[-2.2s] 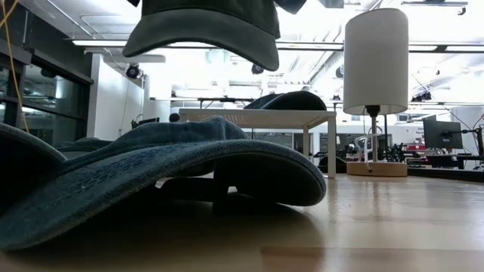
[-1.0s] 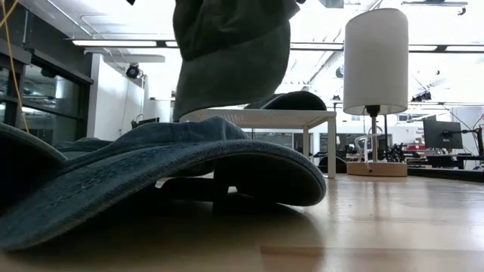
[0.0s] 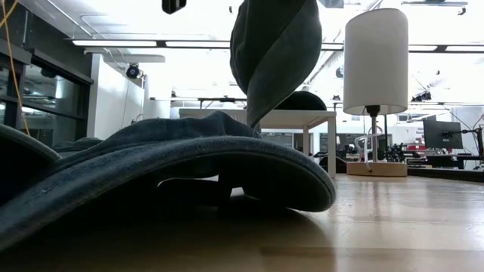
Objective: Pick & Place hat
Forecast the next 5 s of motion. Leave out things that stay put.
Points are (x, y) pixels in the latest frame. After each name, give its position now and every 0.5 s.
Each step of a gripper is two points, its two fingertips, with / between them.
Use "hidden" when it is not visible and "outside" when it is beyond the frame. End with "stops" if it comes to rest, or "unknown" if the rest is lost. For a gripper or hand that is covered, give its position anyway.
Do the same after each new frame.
dark olive cap: (275, 45) (276, 47) (276, 47) (277, 48) (278, 49) (277, 50) (272, 48) (255, 39) (225, 24) (215, 36) (221, 59)
robot's left gripper: outside outside outside (247, 5)/outside (256, 11)/outside outside outside outside outside outside (223, 17)/(223, 17)

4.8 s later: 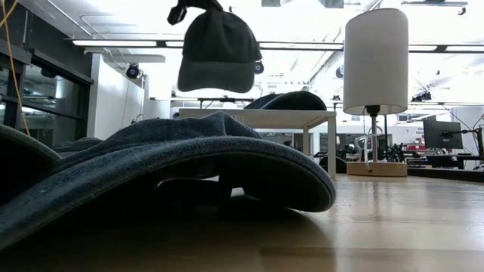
dark olive cap: (220, 52) (222, 69) (223, 75) (223, 82) (225, 84) (225, 84) (224, 84) (222, 84) (222, 86) (225, 87) (225, 88)
robot's left gripper: (220, 10)/(220, 10) (224, 28)/(224, 28) (226, 41)/(226, 41) (225, 53)/(225, 52) (227, 56)/(227, 56) (226, 58)/(228, 55) (226, 57)/(229, 54) (223, 60)/(231, 52) (223, 66)/(232, 58) (231, 69)/(239, 62) (228, 71)/(240, 62)

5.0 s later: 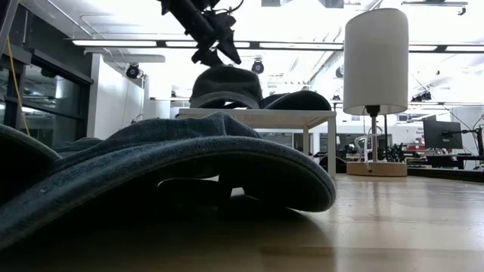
blue denim cap: (165, 174) (165, 174) (165, 174) (165, 174) (165, 174) (165, 174) (165, 174) (165, 174) (167, 175) (169, 177) (177, 180)
faded green cap: (19, 168) (19, 168) (19, 168) (19, 168) (19, 168) (19, 168) (19, 168) (19, 168) (20, 167) (23, 167) (30, 165)
robot's left gripper: (228, 71)/(240, 62) (219, 72)/(233, 67) (219, 51)/(231, 42) (204, 27)/(213, 9) (176, 17)/outside (129, 46)/(145, 21) (112, 36)/(128, 11) (110, 28)/outside (110, 28)/outside (114, 27)/outside (115, 27)/outside
robot's right gripper: outside outside outside outside outside/(306, 5) (294, 3)/(286, 29) (217, 30)/(223, 70) (166, 92)/(194, 119) (159, 126)/(197, 149) (172, 196)/(206, 201) (204, 212)/(205, 212)

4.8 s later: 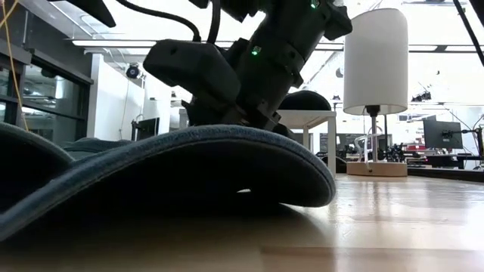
blue denim cap: (171, 178) (185, 181) (296, 123) (283, 38) (285, 28) (296, 38) (294, 47) (289, 49) (286, 62) (283, 77) (286, 82)
faded green cap: (24, 166) (38, 163) (92, 151) (144, 123) (137, 160) (151, 160) stops
robot's right gripper: (196, 208)/(210, 208) (205, 188)/(206, 188) (250, 61)/(250, 62) outside outside (290, 9)/(290, 10) (288, 24)/(288, 24) (286, 23)/(286, 23) (283, 39)/(283, 39) (285, 58)/(285, 58) (291, 69)/(291, 69)

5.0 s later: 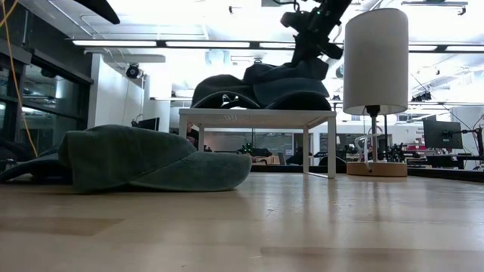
robot's right gripper: (291, 69)/(291, 69) (289, 67)/(293, 70) (277, 57)/(285, 63) (273, 36)/(281, 43) outside outside (265, 55)/(275, 79) (253, 104)/(265, 126) (244, 138)/(257, 155) (238, 137)/(251, 154) (231, 145)/(244, 163)

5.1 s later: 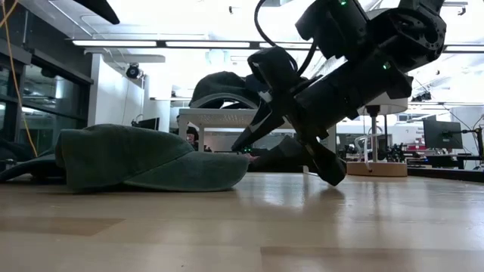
faded green cap: (147, 159) (136, 161) (130, 120) (171, 14) (223, 9) (232, 8) (242, 6) (245, 5) (246, 4) (245, 5) (214, 10)
robot's left gripper: (119, 23)/outside (119, 23)/outside (124, 19)/outside outside outside outside outside outside outside outside outside
robot's right gripper: (231, 145)/(243, 163) (234, 151)/(235, 152) (235, 66)/(235, 66) outside outside outside outside outside outside outside outside

